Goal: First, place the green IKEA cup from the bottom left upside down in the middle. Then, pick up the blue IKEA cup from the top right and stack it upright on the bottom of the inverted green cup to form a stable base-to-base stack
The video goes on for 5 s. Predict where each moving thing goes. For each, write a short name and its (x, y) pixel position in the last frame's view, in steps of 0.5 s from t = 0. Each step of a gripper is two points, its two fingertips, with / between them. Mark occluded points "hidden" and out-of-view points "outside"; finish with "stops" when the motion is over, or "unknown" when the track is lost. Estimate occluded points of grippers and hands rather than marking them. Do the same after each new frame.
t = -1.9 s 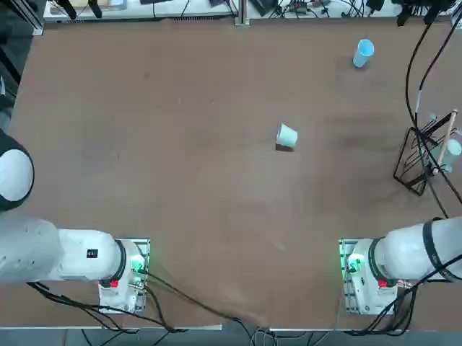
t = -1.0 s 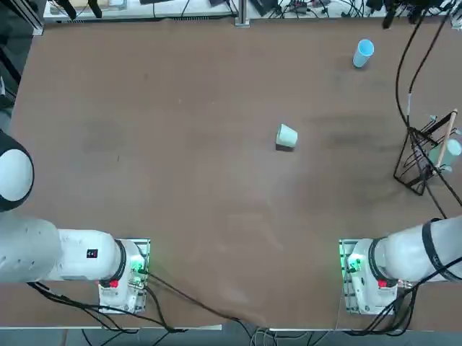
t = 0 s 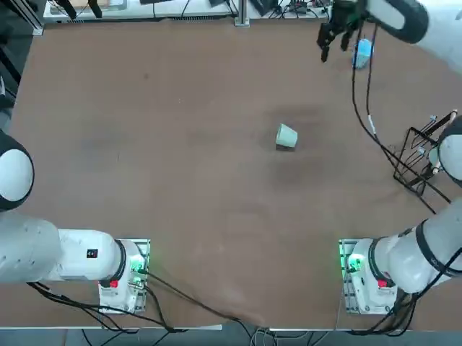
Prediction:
green cup: (287, 136) (287, 136) (287, 136) (287, 136) (287, 136) (287, 136) (287, 136) (287, 136) (287, 136) (286, 135) (287, 125)
right gripper: (323, 61)/(344, 50) (310, 76)/(327, 62) (297, 92)/(310, 74) (291, 109)/(302, 90) (292, 133)/(299, 115) (295, 139)/(300, 120) (295, 142)/(300, 123) (292, 148)/(296, 128) (290, 151)/(294, 130) (288, 147)/(292, 130) (289, 138)/(293, 121)

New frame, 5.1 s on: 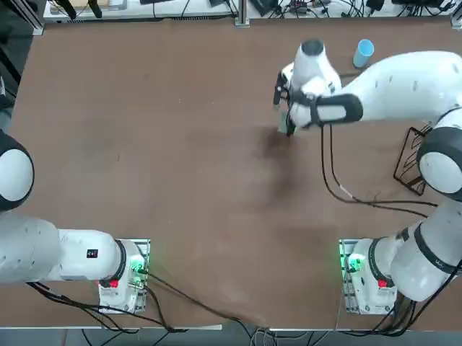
green cup: (287, 123) (303, 104) (319, 85) (327, 80) (334, 79) (339, 78) hidden hidden (348, 104) (350, 108) (351, 108)
right gripper: (289, 136)/(293, 118) (305, 116)/(309, 99) (321, 96)/(325, 80) (330, 91)/(333, 75) (337, 90)/(339, 74) (342, 90)/(344, 74) (343, 94)/(345, 78) (345, 104)/(347, 88) (348, 113)/(351, 97) (350, 116)/(353, 100) (351, 116)/(353, 100)

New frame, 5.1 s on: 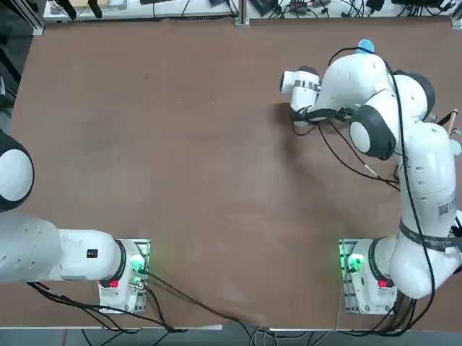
green cup: (351, 108) (351, 108) (350, 108) (347, 107) (344, 106) (341, 105) stops
right gripper: (351, 115)/(353, 99) (351, 116)/(353, 100) (350, 116)/(352, 100) (347, 118)/(349, 100) (343, 118)/(346, 98) (341, 118)/(345, 96) (339, 116)/(344, 94) (344, 103)/(350, 82) (349, 85)/(357, 66) (355, 68)/(365, 51) (354, 61)/(366, 47)

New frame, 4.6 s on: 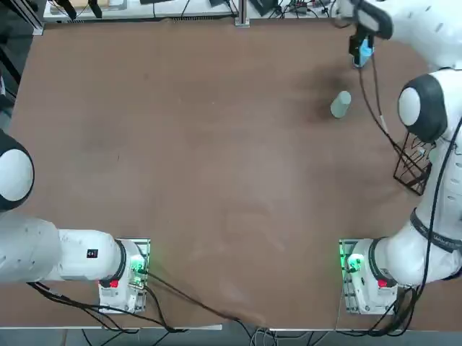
blue cup: (363, 53) (363, 53) (363, 53) (363, 53) (363, 53) (369, 51) (371, 53) (367, 64) (361, 75) (357, 81) (353, 88)
right gripper: (357, 64)/(367, 48) (353, 60)/(366, 47) (350, 56)/(366, 46) (350, 56)/(365, 47) (352, 60)/(363, 51) (358, 55)/(369, 46) (361, 55)/(371, 46) (356, 64)/(366, 55) (350, 75)/(361, 67) (346, 81)/(357, 74) (342, 88)/(353, 81)

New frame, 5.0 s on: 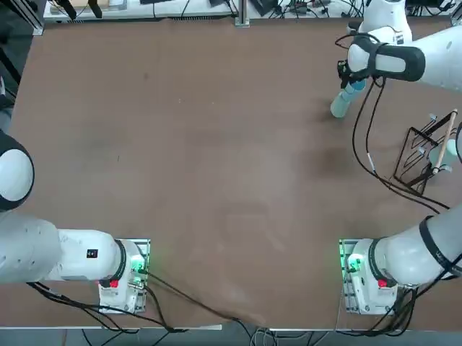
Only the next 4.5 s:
right gripper: (342, 88)/(353, 81) (341, 89)/(353, 82) (341, 90)/(352, 83) (339, 89)/(352, 84) (337, 87)/(353, 84) (335, 85)/(353, 84) (336, 79)/(356, 80) (347, 65)/(369, 65) (358, 52)/(381, 49) (366, 41)/(391, 37)

